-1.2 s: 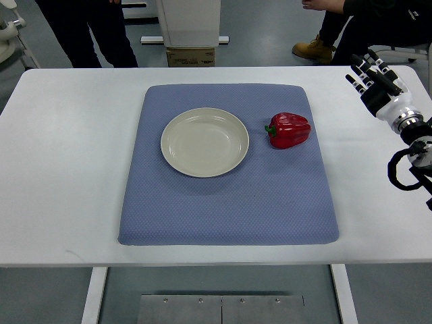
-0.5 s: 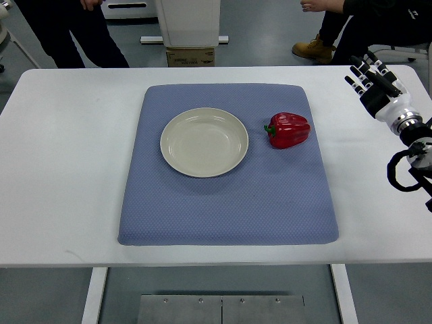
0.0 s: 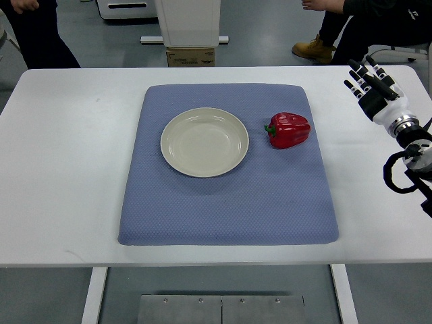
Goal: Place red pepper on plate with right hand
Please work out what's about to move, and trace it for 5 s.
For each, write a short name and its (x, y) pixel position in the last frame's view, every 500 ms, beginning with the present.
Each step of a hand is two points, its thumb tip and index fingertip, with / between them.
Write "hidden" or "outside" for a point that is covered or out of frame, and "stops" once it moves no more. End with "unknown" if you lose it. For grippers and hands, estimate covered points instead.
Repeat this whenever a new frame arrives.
red bell pepper: (289, 130) (289, 130) (289, 130) (289, 130) (289, 130) (289, 130) (289, 130) (289, 130) (289, 130) (280, 120) (271, 110)
right robot hand: (351, 62)/(368, 57) (340, 65)/(359, 61) (350, 59)/(367, 51) (339, 65)/(351, 37) (300, 103)/(298, 53) (291, 130)/(275, 78) (285, 141)/(262, 94) (287, 140)/(265, 101) (289, 149)/(267, 111) (277, 139)/(263, 101) (266, 129)/(258, 90)

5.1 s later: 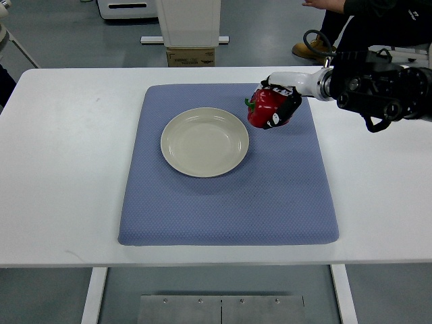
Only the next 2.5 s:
red bell pepper: (269, 109) (224, 122) (210, 133) (211, 138) (212, 141) (213, 143)
right robot hand: (264, 128)/(257, 88) (218, 139)/(215, 100) (202, 149)/(206, 110) (205, 134)/(214, 97) (210, 87)/(226, 59) (214, 51)/(236, 28)

